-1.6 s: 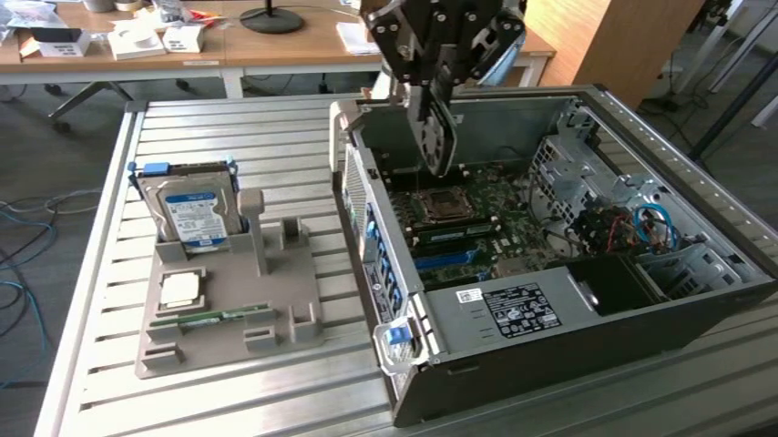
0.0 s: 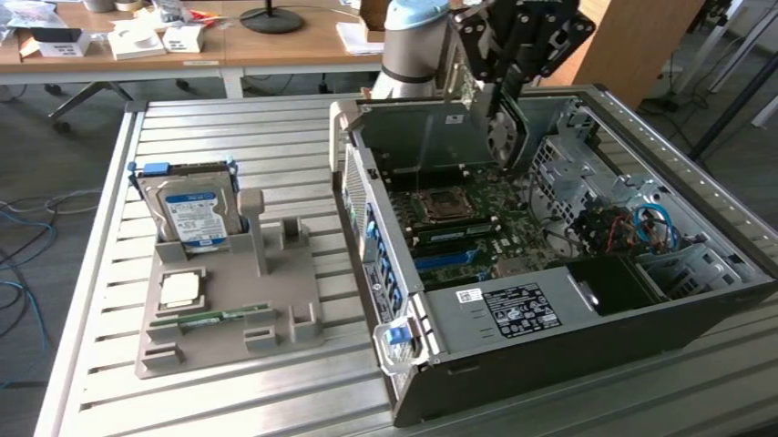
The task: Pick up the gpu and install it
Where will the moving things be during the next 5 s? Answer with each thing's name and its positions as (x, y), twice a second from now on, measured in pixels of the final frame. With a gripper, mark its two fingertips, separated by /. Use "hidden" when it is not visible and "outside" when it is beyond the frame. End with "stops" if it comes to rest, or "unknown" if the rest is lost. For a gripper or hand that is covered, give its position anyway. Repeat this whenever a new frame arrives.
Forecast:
graphics card: (495, 113) (506, 112) (517, 111) (529, 110) (540, 108) stops
gripper: (504, 109)/(489, 110) (523, 107)/(509, 108) (541, 105)/(527, 106) (554, 104)/(541, 105) stops

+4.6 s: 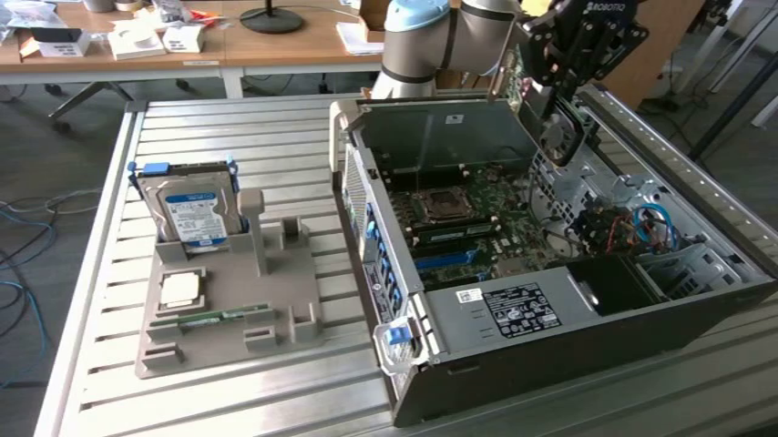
graphics card: (542, 110) (541, 110) (539, 110) (536, 110) (533, 110) (530, 110) (527, 111) (525, 111) (522, 112) stops

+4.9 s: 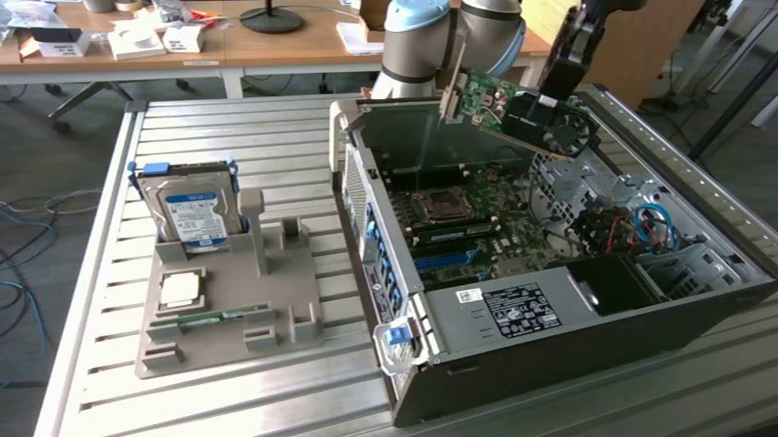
graphics card: (517, 114) (515, 115) (514, 117) (513, 118) (512, 119) (511, 121) (511, 123) (511, 124) stops

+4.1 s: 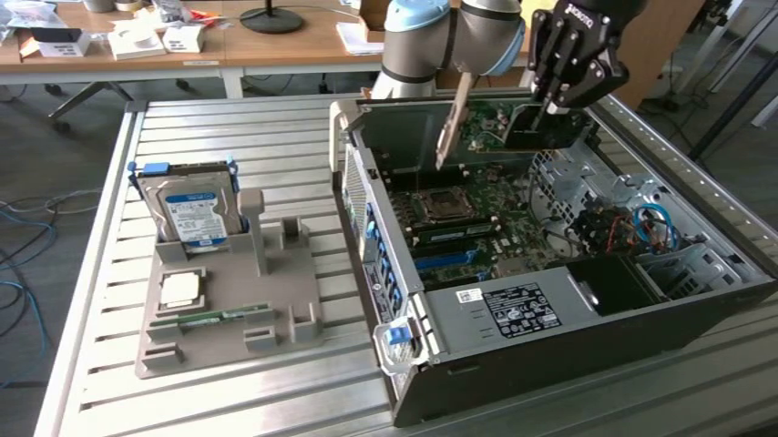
graphics card: (511, 126) (511, 128) (511, 130) (511, 132) (509, 136) (507, 141) (504, 147) (502, 154) (499, 160) (496, 165) (494, 171)
gripper: (534, 116)/(541, 125) (537, 116)/(544, 125) (537, 117)/(544, 126) (535, 121)/(542, 130) (532, 127)/(539, 136) (529, 133)/(536, 142) (527, 139)/(534, 148) (524, 144)/(531, 154) (522, 150)/(528, 160) (519, 156)/(526, 166) (517, 162)/(523, 171)

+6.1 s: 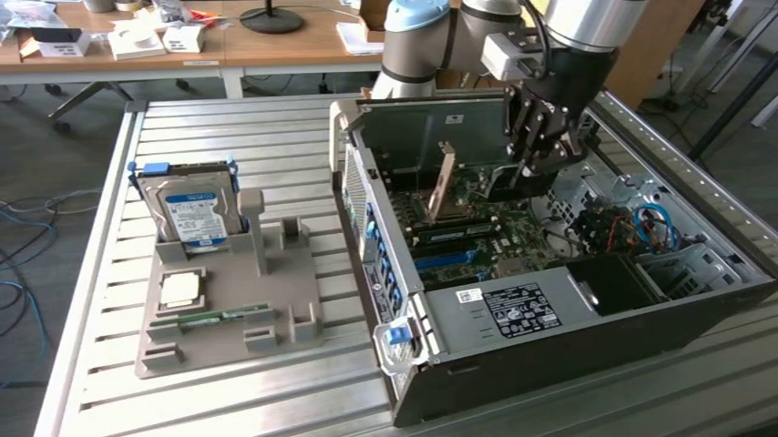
graphics card: (489, 182) (487, 186) (485, 191) (483, 195) (482, 199) (480, 202) (479, 204) (478, 205) (476, 206) (473, 207) (469, 210)
gripper: (512, 173)/(519, 182) (510, 177)/(517, 187) (509, 182)/(515, 191) (507, 185)/(513, 195) (506, 189)/(512, 198) (504, 192)/(510, 201) (503, 195)/(509, 204) (503, 195)/(509, 204) (500, 195)/(506, 205) (497, 196)/(503, 205) (493, 200)/(499, 209)

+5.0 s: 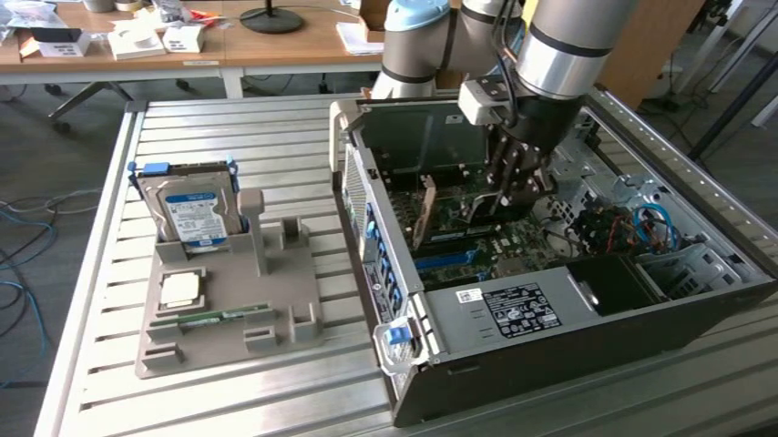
graphics card: (469, 210) (466, 214) (464, 218) (461, 220) (460, 221) (457, 221) (454, 222) (453, 222) (451, 224) stops
gripper: (493, 200)/(499, 209) (490, 204)/(496, 214) (488, 209)/(493, 218) (485, 212)/(491, 221) (485, 212)/(490, 222) (481, 213)/(486, 222) (478, 214)/(483, 223) (477, 214)/(482, 223) (476, 215)/(481, 224) stops

